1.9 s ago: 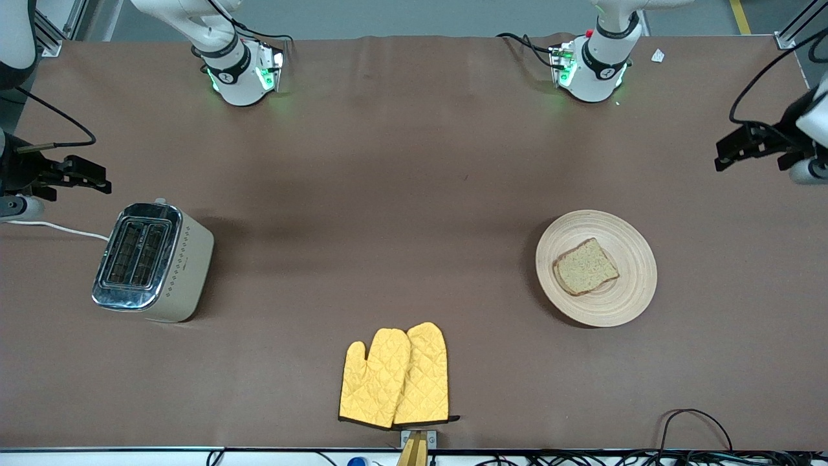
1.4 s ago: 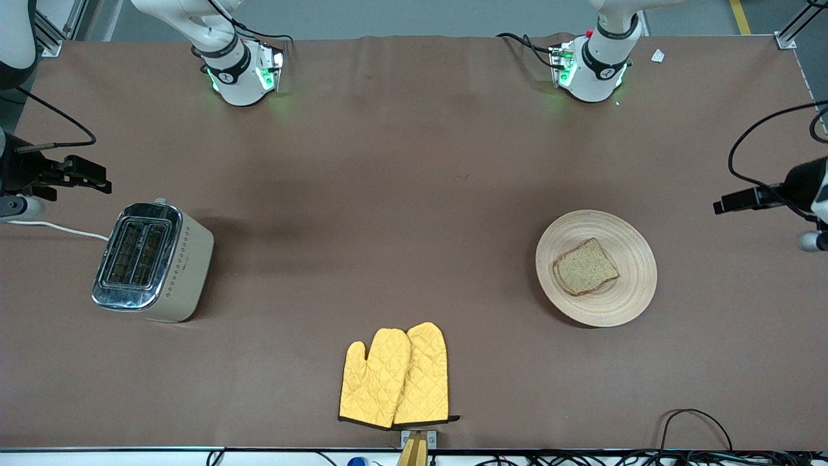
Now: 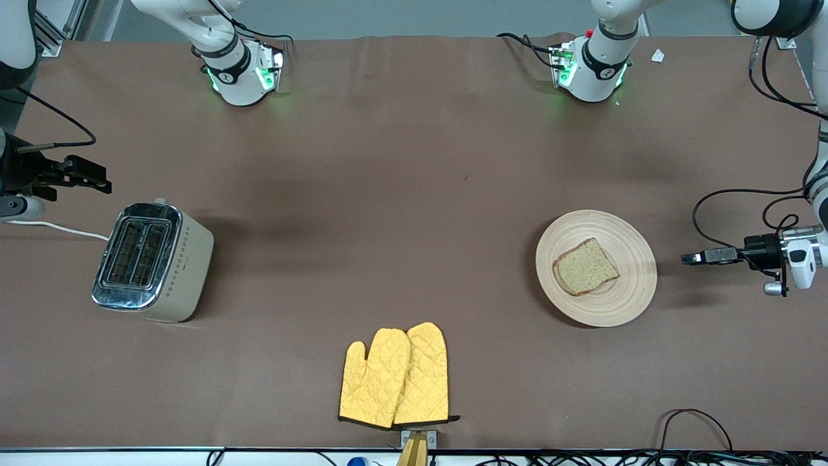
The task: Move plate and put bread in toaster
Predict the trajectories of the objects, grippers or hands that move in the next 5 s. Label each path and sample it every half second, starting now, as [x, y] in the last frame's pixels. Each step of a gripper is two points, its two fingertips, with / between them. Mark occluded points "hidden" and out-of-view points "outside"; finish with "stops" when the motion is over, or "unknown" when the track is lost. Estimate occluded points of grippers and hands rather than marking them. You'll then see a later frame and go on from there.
round wooden plate: [596, 268] [596, 268] [596, 268] [596, 268] [592, 271] [566, 276] [498, 279] [432, 261] [411, 246] stops
slice of bread: [586, 268] [586, 268] [586, 268] [586, 268] [582, 270] [555, 279] [487, 281] [423, 263] [402, 247] stops
robot's left gripper: [683, 261]/[689, 262] [667, 263]/[671, 266] [658, 266]/[659, 269] [647, 268]/[647, 271] [644, 270]/[644, 271] [625, 281]/[625, 281] [559, 286]/[560, 287] [489, 266]/[491, 267] [462, 248]/[464, 249] stops
robot's right gripper: [59, 196]/[109, 189] [59, 196]/[109, 189] [59, 196]/[109, 189] [59, 196]/[109, 189] [59, 196]/[109, 189] [59, 196]/[109, 189] [59, 196]/[109, 189] [59, 195]/[109, 188] [85, 197]/[130, 189] [179, 226]/[217, 219] [257, 243]/[290, 242]

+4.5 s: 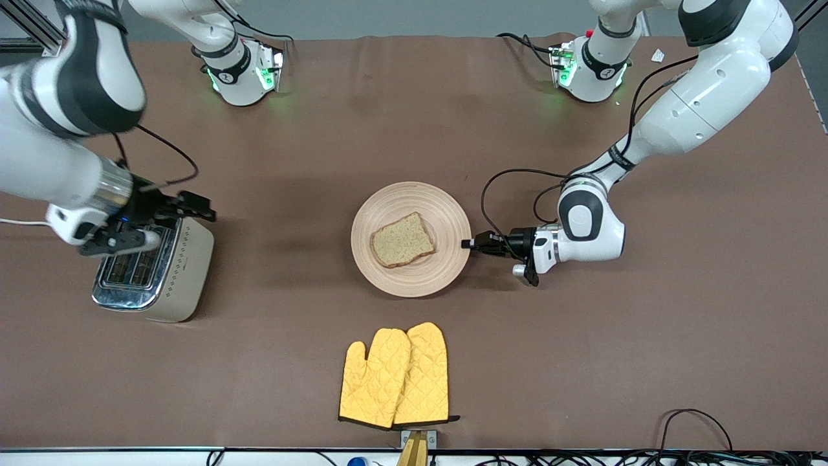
robot's left gripper: [461, 244]/[463, 245] [459, 246]/[460, 247] [455, 249]/[462, 253] [496, 286]/[507, 290] [528, 301]/[541, 303] [567, 302]/[586, 301] [583, 279]/[613, 276] [611, 256]/[650, 250] [650, 237]/[697, 229] [671, 211]/[723, 201] [684, 205]/[739, 197]
robot's right gripper: [174, 224]/[212, 217] [254, 242]/[288, 242] [309, 233]/[341, 240] [338, 221]/[368, 231] [362, 225]/[380, 231] [369, 233]/[383, 238] [371, 234]/[381, 237] stops

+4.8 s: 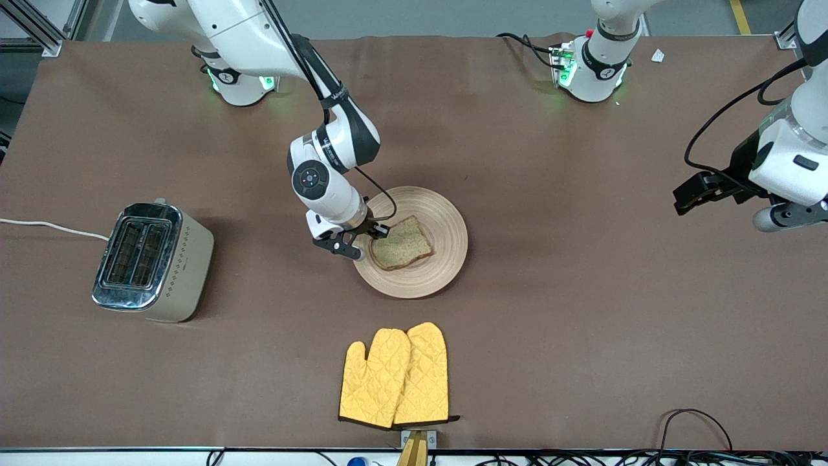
slice of bread: [400, 243] [398, 245] [390, 249] [377, 248] [333, 246] [248, 258] [167, 264] [125, 276] [117, 274] [102, 267] [93, 254]
robot's left gripper: [680, 209]/[733, 199] [708, 194]/[768, 189] [719, 156]/[779, 152] [710, 132]/[767, 129] [700, 130]/[755, 128] [699, 130]/[754, 128] [701, 129]/[757, 128] [697, 130]/[754, 128] stops
robot's right gripper: [377, 235]/[377, 235] [376, 236]/[376, 236] [373, 240]/[373, 240] [362, 239]/[362, 239] [311, 234]/[311, 234] [221, 243]/[221, 243] [140, 247]/[141, 247] [98, 256]/[99, 256] [86, 255]/[86, 255] [67, 247]/[68, 247] [71, 228]/[72, 228]

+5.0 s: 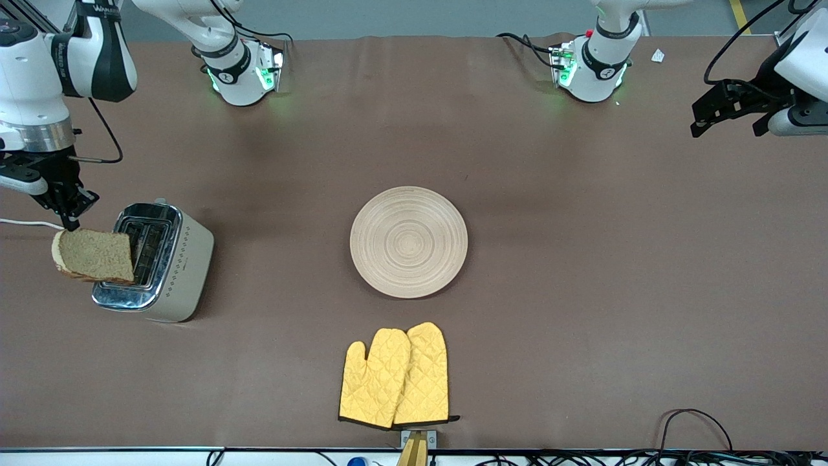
slice of bread: [93, 255] [96, 240] [105, 242] [114, 240] [120, 245] [122, 255] [124, 257] [126, 258] [132, 258] [144, 260] [149, 261]
robot's right gripper: [71, 229]/[72, 230] [70, 220]/[71, 220] [80, 219]/[81, 219] [90, 219]/[91, 219] [100, 227]/[100, 227] [105, 238]/[106, 238] [104, 241]/[104, 241] [110, 237]/[111, 237] [125, 235]/[125, 235] [124, 233]/[132, 237] [101, 222]/[136, 240]

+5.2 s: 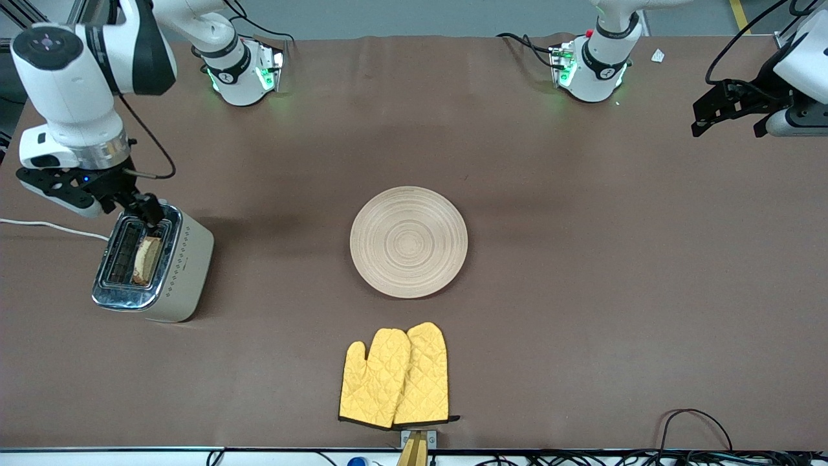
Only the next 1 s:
robot's right gripper: [112, 212]/[151, 230] [87, 182]/[137, 188] [98, 187]/[147, 190]

